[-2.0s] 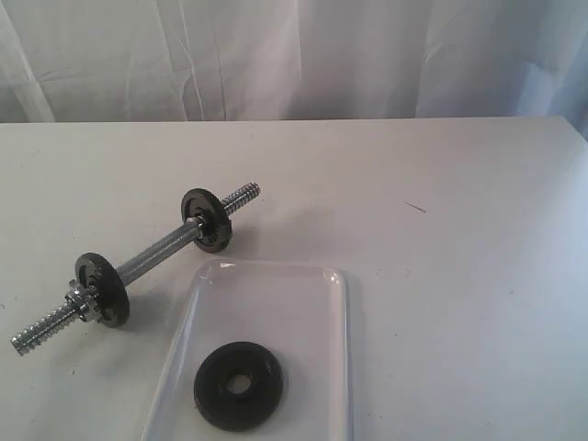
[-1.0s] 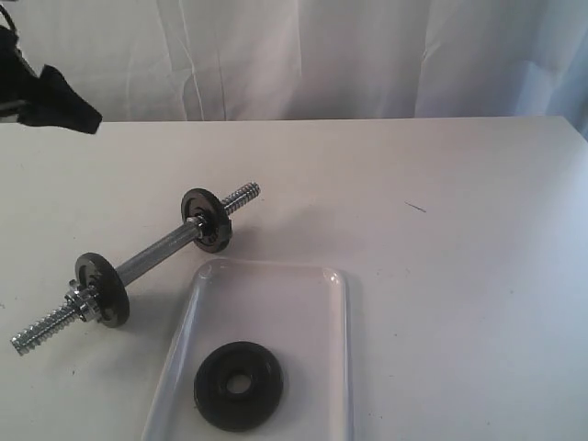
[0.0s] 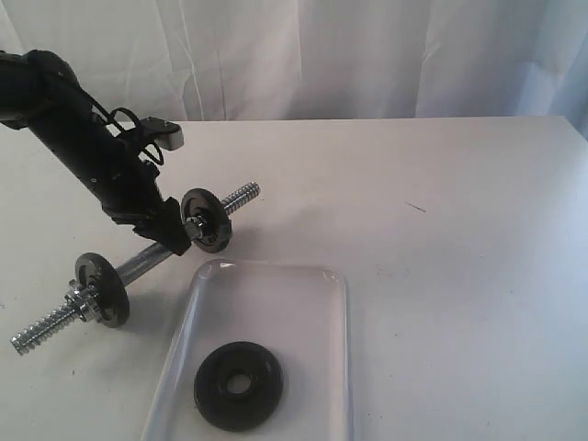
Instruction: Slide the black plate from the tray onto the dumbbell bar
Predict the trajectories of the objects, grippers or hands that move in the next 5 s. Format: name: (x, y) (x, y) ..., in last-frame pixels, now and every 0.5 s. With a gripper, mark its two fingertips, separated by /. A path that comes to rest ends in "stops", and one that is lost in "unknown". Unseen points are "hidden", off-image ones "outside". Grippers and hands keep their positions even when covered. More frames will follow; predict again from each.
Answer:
chrome dumbbell bar with black plates: (142, 265) (142, 265) (142, 265) (139, 260) (140, 260) (128, 261) (116, 262) (106, 263) stops
robot's left gripper: (158, 235)/(189, 250) (152, 259)/(184, 277) (154, 262)/(185, 279) (163, 267)/(178, 276) (164, 264)/(180, 273) (158, 240)/(174, 250) (132, 263)/(149, 275) (124, 253)/(142, 265) stops
robot's right gripper: outside outside outside outside outside outside outside (572, 175)/(572, 175) (337, 158)/(338, 158) (220, 350)/(281, 296) (191, 405)/(253, 338)

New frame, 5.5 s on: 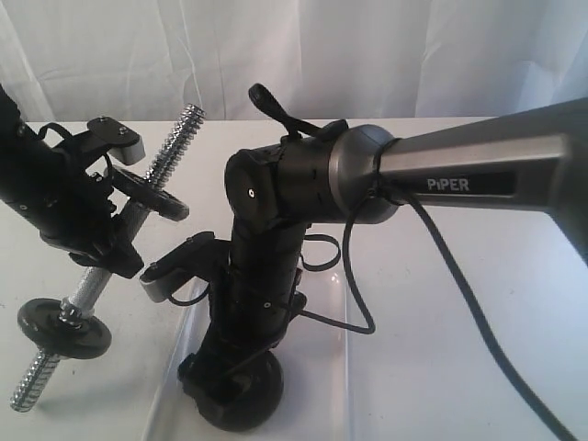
black weight plate: (238, 386) (238, 386) (238, 386) (238, 386) (238, 386) (237, 388) (236, 392) (234, 395) stops
robot's right gripper: (207, 420)/(262, 350) (196, 417)/(250, 346) (185, 411)/(253, 342) (183, 417)/(252, 348) (191, 418)/(255, 346) (196, 428)/(258, 356) (199, 433)/(259, 360) outside/(260, 372) outside/(263, 379) outside/(259, 377) (195, 434)/(267, 368)

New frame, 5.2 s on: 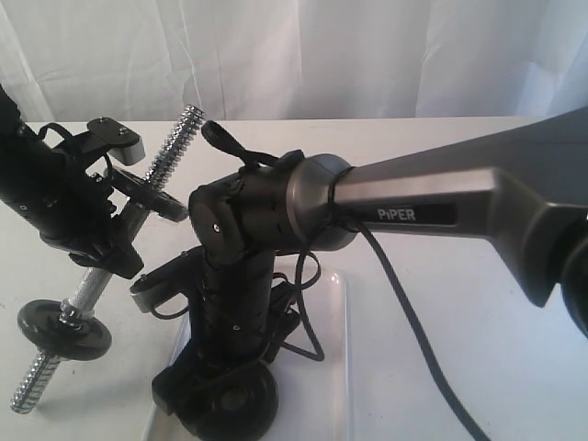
chrome dumbbell bar with black plates: (105, 262) (105, 262) (105, 262) (105, 262) (105, 262) (104, 261) (99, 265) (108, 269) (121, 272) (122, 293) (123, 302)
black weight plate: (232, 400) (232, 400) (232, 400) (232, 400) (233, 399) (235, 398) (270, 313) (286, 237) (296, 170) (296, 149) (287, 158)
robot's left gripper: (123, 256)/(140, 269) (123, 256)/(140, 269) (123, 255)/(140, 268) (123, 255)/(140, 268) (123, 255)/(140, 268) (123, 255)/(140, 268) (116, 256)/(133, 270) (114, 265)/(129, 280) (147, 267)/(157, 283) (141, 305)/(144, 328) (146, 303)/(148, 326)
robot's right gripper: (189, 434)/(262, 366) outside/(256, 370) outside/(256, 373) outside/(265, 374) outside/(269, 383) outside/(268, 384) (221, 365)/(287, 320) (246, 207)/(301, 208) (267, 159)/(318, 175) (263, 138)/(312, 162) (243, 151)/(294, 172)

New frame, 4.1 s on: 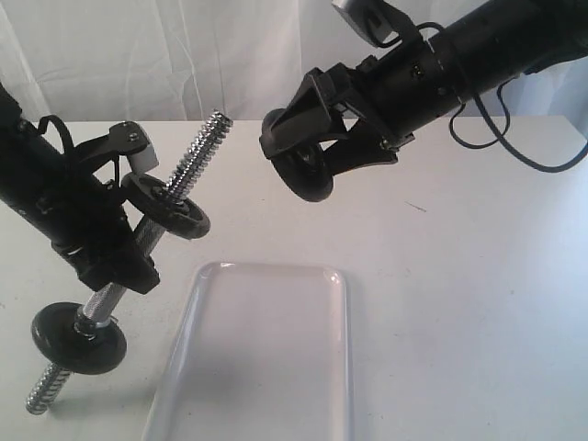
chrome dumbbell bar with black plates: (124, 273) (121, 298) (123, 302) (127, 304) (132, 307) (133, 307) (131, 300) (155, 266) (168, 251) (165, 251) (144, 268)
black weight plate: (298, 156) (295, 148) (285, 163) (278, 174) (275, 178) (272, 183) (266, 186) (255, 162) (249, 145) (248, 145) (211, 211)
robot's left gripper: (146, 269)/(155, 287) (142, 306)/(145, 328) (146, 303)/(148, 326) (149, 303)/(149, 327) (162, 310)/(161, 336) (157, 310)/(156, 336) (156, 296)/(157, 322) (186, 250)/(192, 274) (194, 242)/(200, 266) (191, 240)/(197, 264) (170, 256)/(172, 283)
robot's right gripper: (264, 151)/(313, 170) (263, 138)/(312, 162) (242, 151)/(294, 172) (247, 180)/(298, 202) (242, 172)/(293, 197) (230, 180)/(283, 201) (230, 182)/(281, 199) (215, 149)/(264, 172) (214, 149)/(263, 167) (216, 139)/(266, 153) (208, 118)/(265, 145)

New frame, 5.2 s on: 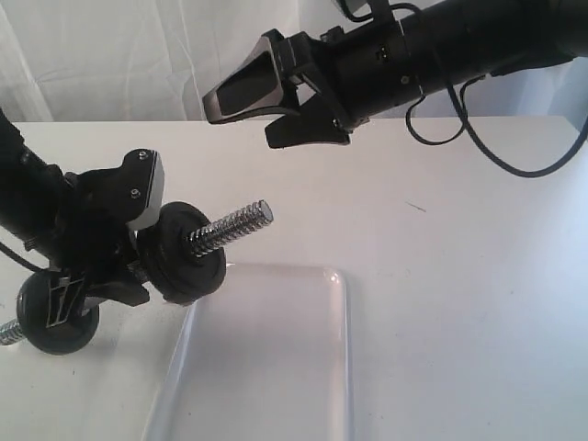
chrome dumbbell bar with black plates: (130, 278) (113, 282) (96, 286) (91, 296) (94, 310) (96, 324) (99, 324) stops
black weight plate: (187, 253) (163, 234) (139, 215) (131, 219) (132, 239) (134, 258) stops
robot's left gripper: (149, 269)/(147, 298) (165, 247)/(180, 264) (108, 272)/(132, 281) (94, 295)/(123, 297) (101, 312)/(130, 313) (100, 316)/(130, 316) (99, 315)/(131, 314) (101, 293)/(144, 290) (97, 219)/(102, 219) (19, 157)/(24, 158) outside
robot's right gripper: (207, 114)/(264, 141) (254, 82)/(327, 94) (273, 102)/(348, 104) (274, 117)/(347, 117) (279, 123)/(351, 120) (283, 129)/(355, 123) (284, 130)/(356, 123) (285, 131)/(357, 124) (304, 131)/(362, 121) (370, 160)/(370, 160) (451, 199)/(451, 199)

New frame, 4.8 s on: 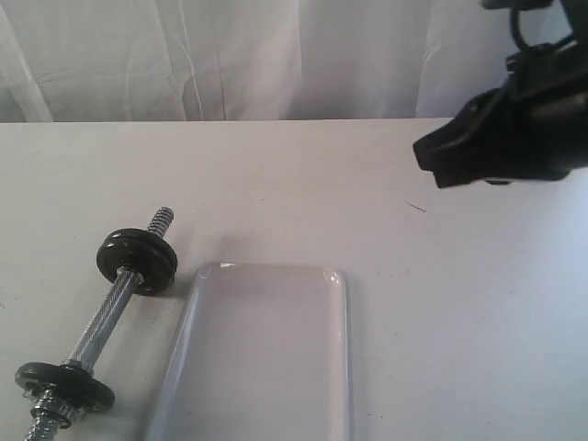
robot's right gripper: (421, 157)/(421, 156) (472, 222)/(472, 222) (524, 219)/(524, 219) (576, 347)/(576, 347) outside outside stops

